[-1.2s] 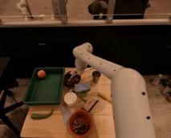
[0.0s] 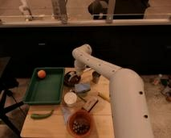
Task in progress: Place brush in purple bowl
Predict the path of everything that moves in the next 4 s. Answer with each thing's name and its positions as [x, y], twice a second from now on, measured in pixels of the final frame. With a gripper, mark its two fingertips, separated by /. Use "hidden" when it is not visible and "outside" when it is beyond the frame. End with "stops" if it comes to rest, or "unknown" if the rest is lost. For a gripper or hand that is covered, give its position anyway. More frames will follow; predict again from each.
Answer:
white dish brush with black bristles: [76, 74] [75, 73] [73, 72] [71, 73] [68, 75] [69, 76] [71, 76] stops
robot's right gripper: [78, 75]/[77, 74] [76, 75]/[75, 74] [73, 74]/[73, 74] [72, 75]/[71, 74] [68, 77]/[68, 76] [71, 78]/[70, 77] [72, 80]/[70, 76] [74, 83]/[69, 73] [74, 83]/[69, 72]

